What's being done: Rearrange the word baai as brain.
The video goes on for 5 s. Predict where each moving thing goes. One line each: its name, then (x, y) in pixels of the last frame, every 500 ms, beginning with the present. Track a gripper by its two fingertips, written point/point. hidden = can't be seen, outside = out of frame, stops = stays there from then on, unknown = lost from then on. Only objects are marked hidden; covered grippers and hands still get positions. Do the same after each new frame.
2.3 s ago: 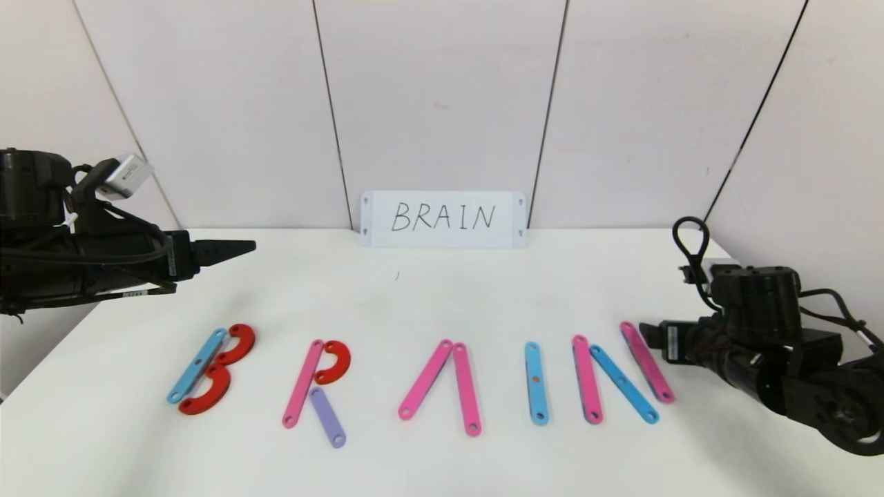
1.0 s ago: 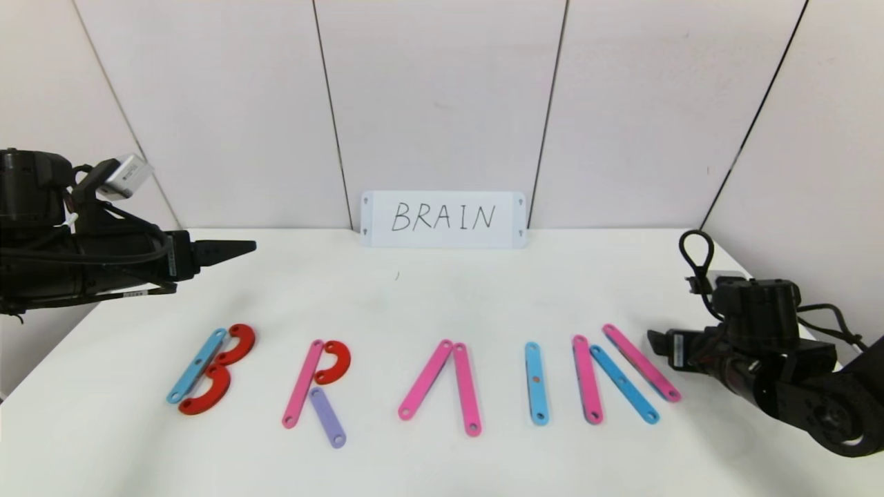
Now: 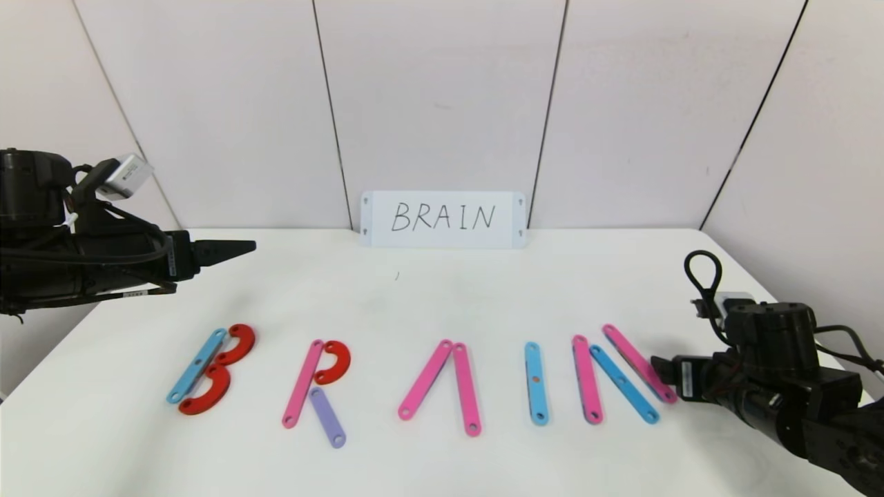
robot's right gripper: (659, 362)/(733, 366) (660, 361)/(733, 366) (660, 366)/(734, 369) (666, 376)/(743, 379) (665, 376)/(742, 379) (659, 373)/(734, 377) (646, 339)/(718, 342) (625, 332)/(692, 334) (616, 330)/(682, 331) stops

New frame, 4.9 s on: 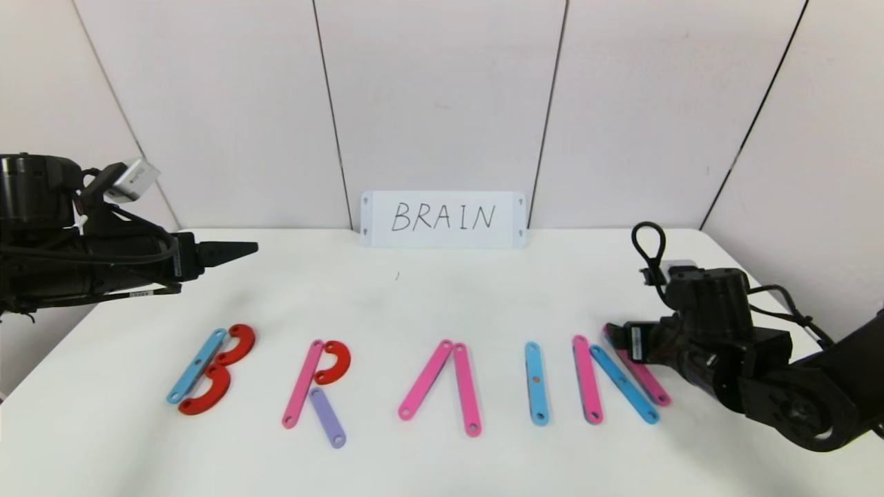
robot's left gripper: (205, 253)/(251, 250) (205, 253)/(251, 250) (204, 252)/(250, 249) (204, 252)/(250, 249) (203, 252)/(250, 249) (203, 252)/(250, 249) (204, 252)/(250, 250) (195, 243)/(243, 240) (98, 185)/(170, 184) outside outside
robot's right gripper: (615, 329)/(682, 330) (613, 333)/(680, 332) (608, 338)/(674, 338) (610, 339)/(676, 339) (613, 337)/(678, 338) (617, 337)/(683, 338) (621, 320)/(690, 321) (664, 299)/(744, 302) (839, 221)/outside outside outside

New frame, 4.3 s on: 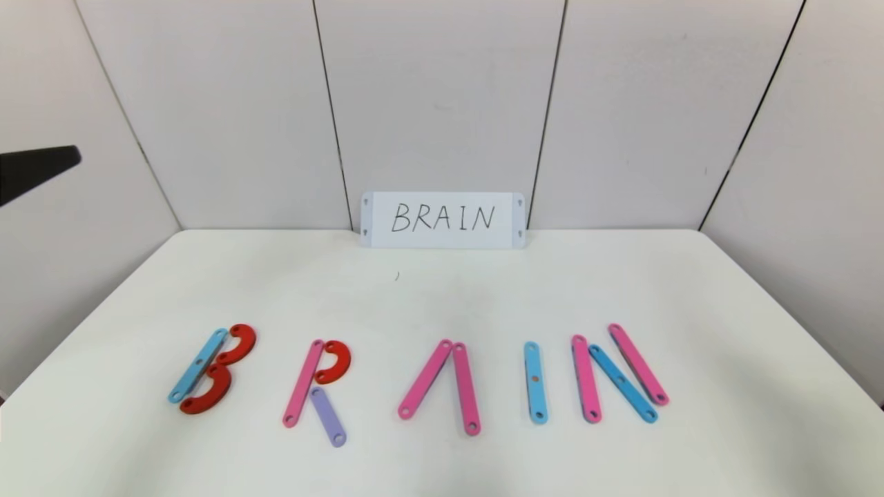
robot's left gripper: outside/(75, 160) outside outside outside outside outside outside outside outside outside outside

